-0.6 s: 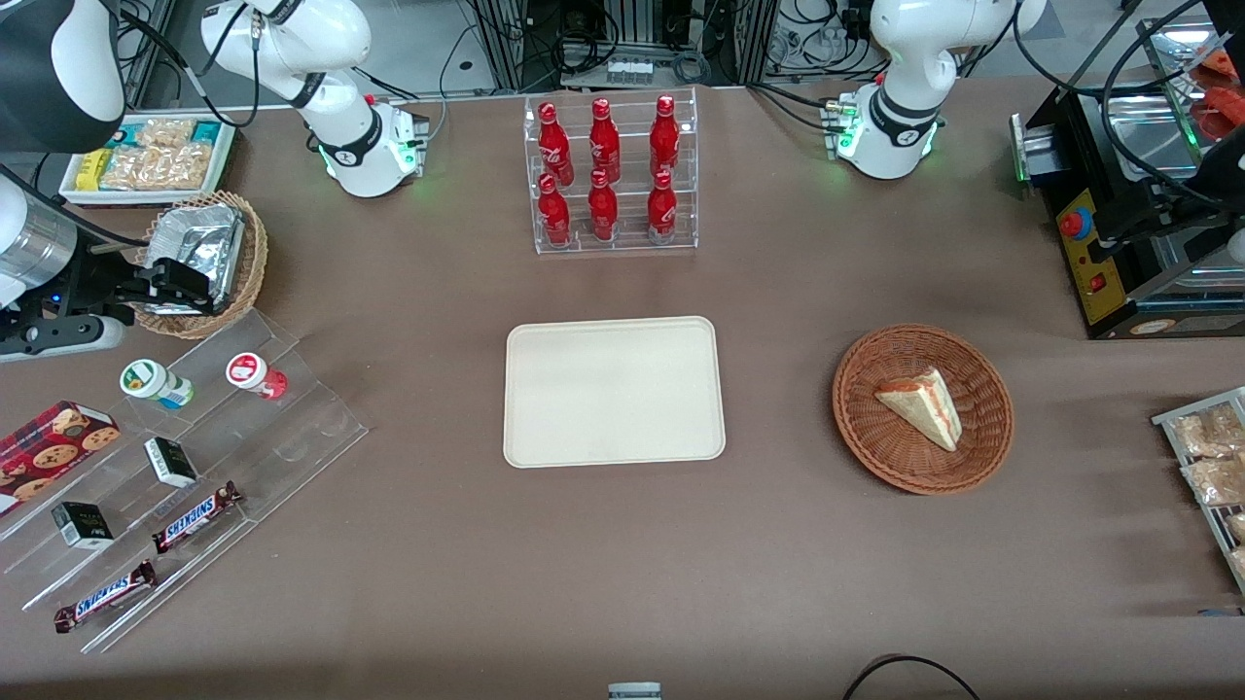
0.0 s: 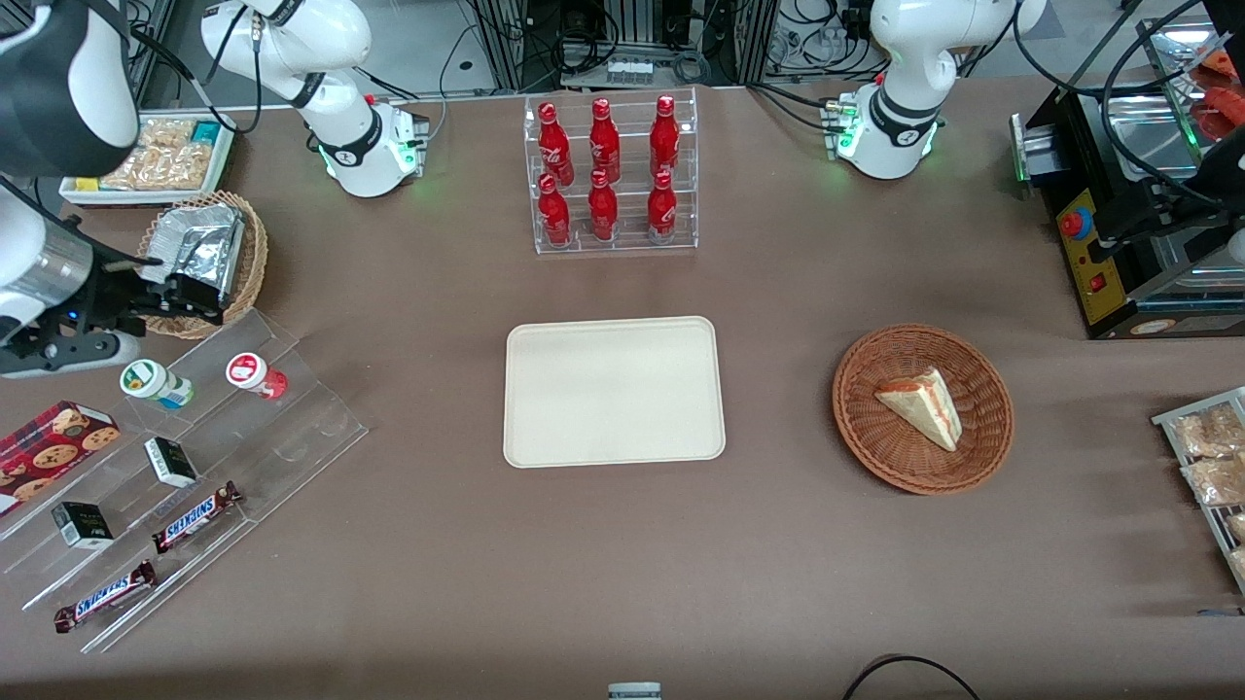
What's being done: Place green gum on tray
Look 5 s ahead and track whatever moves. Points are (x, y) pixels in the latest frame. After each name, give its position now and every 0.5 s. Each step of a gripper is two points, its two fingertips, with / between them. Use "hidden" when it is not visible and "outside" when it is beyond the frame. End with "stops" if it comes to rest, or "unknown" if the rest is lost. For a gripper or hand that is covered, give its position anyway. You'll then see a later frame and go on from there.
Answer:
green gum container: (156, 383) (156, 383) (156, 383) (156, 383) (156, 383) (158, 381) (159, 379) (199, 375) (264, 369) (389, 362) (514, 362)
gripper: (147, 330)/(218, 320) (146, 377)/(209, 347) (109, 390)/(163, 347) (104, 387)/(156, 345) (115, 391)/(166, 350) (128, 390)/(173, 354) (139, 386)/(171, 361) (136, 382)/(168, 356) (235, 371)/(269, 349) (372, 358)/(407, 342) (493, 360)/(528, 352)

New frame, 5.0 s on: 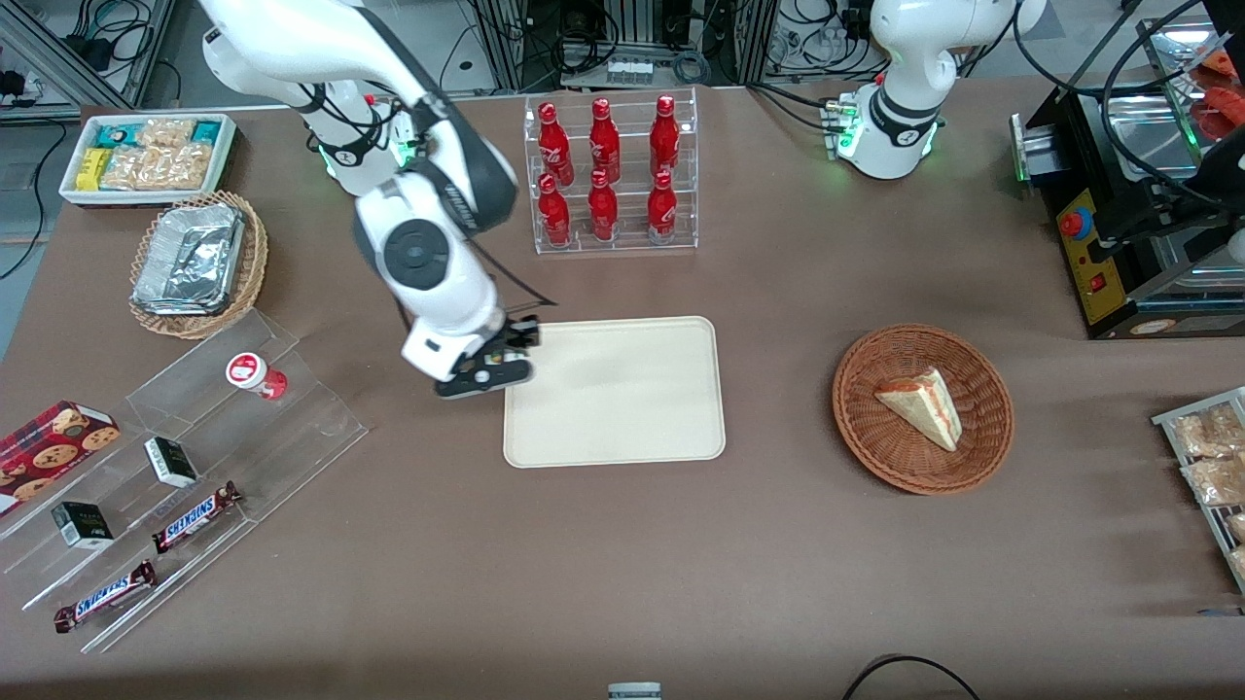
green gum container: (514, 362) (546, 372) (579, 381) (603, 390) stops
gripper: (492, 360)/(527, 352) (565, 368)/(599, 365) (588, 377)/(620, 375) (590, 386)/(622, 384) (583, 386)/(627, 384) (581, 386)/(631, 384) (574, 386)/(625, 382) (520, 369)/(576, 360) (406, 379)/(464, 363) (305, 397)/(364, 377) (226, 383)/(291, 365)

